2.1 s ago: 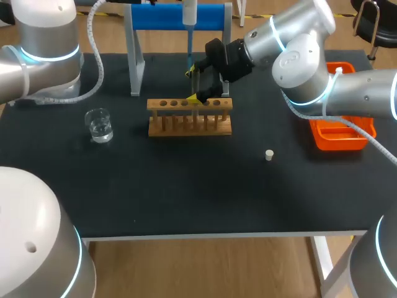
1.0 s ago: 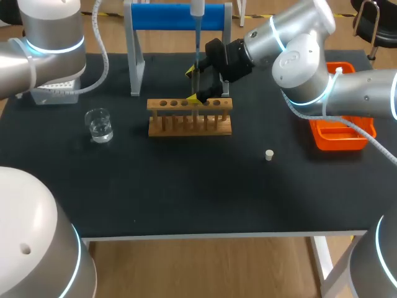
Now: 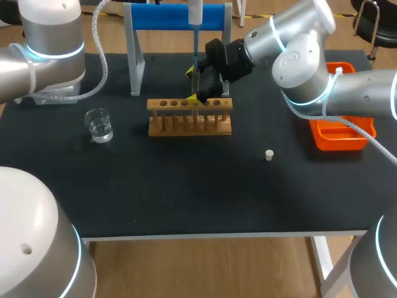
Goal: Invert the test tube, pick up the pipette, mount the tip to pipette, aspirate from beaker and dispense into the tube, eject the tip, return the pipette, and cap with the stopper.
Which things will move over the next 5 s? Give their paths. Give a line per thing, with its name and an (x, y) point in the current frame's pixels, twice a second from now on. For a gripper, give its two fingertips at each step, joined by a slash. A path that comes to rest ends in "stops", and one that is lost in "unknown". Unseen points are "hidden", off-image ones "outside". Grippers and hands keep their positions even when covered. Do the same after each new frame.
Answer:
white pipette with blue tip: (195, 7) (193, 6) (192, 6) (194, 8) (195, 9) (194, 10) (194, 10) (194, 13) (195, 15) (195, 17) (196, 20)
robot's left gripper: outside outside outside outside outside outside outside outside outside outside/(203, 1) outside/(204, 4)

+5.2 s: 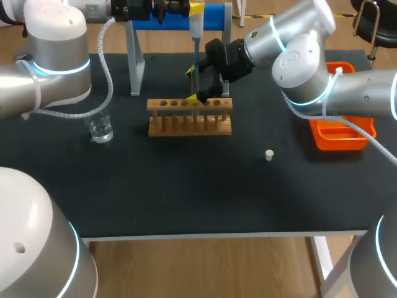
white pipette with blue tip: (196, 21) (196, 23) (197, 25) (197, 29) (197, 30) stops
robot's left gripper: outside/(204, 4) (202, 1)/(204, 7) (203, 3)/(205, 9) (203, 7)/(204, 13) (202, 8)/(204, 14) (203, 11)/(205, 17) stops

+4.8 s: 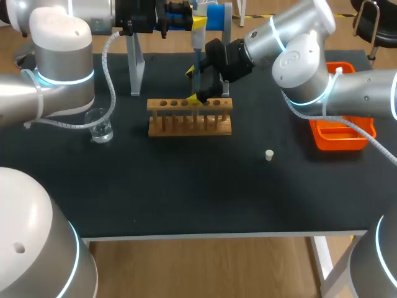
robot's right gripper: (187, 101)/(185, 78) (192, 96)/(191, 74) (213, 92)/(214, 68) (232, 64)/(236, 37) (242, 47)/(248, 20) (242, 47)/(248, 20) (240, 30)/(245, 3) outside outside outside outside

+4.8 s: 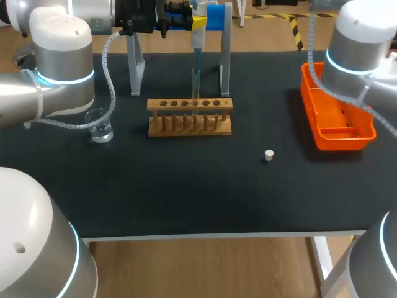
robot's right gripper: outside outside outside outside outside outside outside outside (233, 17)/outside (240, 52)/(239, 24) (225, 76)/(222, 50)

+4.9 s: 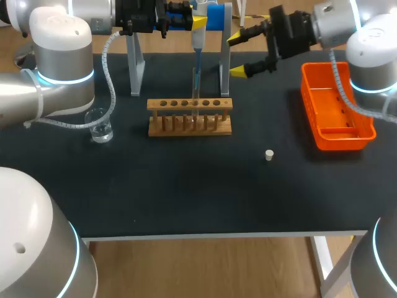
white pipette with blue tip: (198, 33) (198, 33) (198, 33) (198, 33) (198, 33) (198, 33) (198, 33) (199, 31) (202, 26) (204, 21) (205, 17)
robot's left gripper: (205, 12)/(207, 18) (205, 12)/(207, 18) (205, 12)/(207, 18) (205, 12)/(207, 18) (205, 12)/(207, 18) (205, 12)/(207, 18) (205, 12)/(207, 18) (206, 9)/(208, 16) (208, 4)/(210, 11) outside/(214, 6) outside/(216, 2)
robot's right gripper: (228, 72)/(226, 46) (213, 87)/(212, 64) (204, 92)/(204, 70) (192, 99)/(192, 77) (185, 102)/(186, 81) stops

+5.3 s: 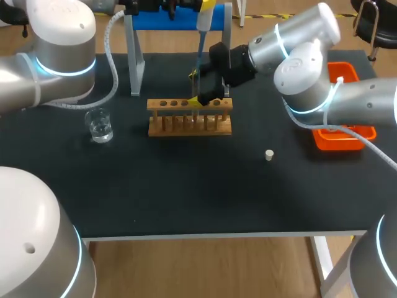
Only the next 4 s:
white pipette with blue tip: (205, 15) (205, 9) (193, 10) (181, 31) (182, 66) (190, 86) (192, 91) stops
robot's left gripper: outside outside outside (186, 1)/(190, 9) (187, 43)/(190, 50) (197, 67)/(200, 75) (197, 71)/(200, 79) (200, 72)/(203, 80) (200, 72)/(203, 79)

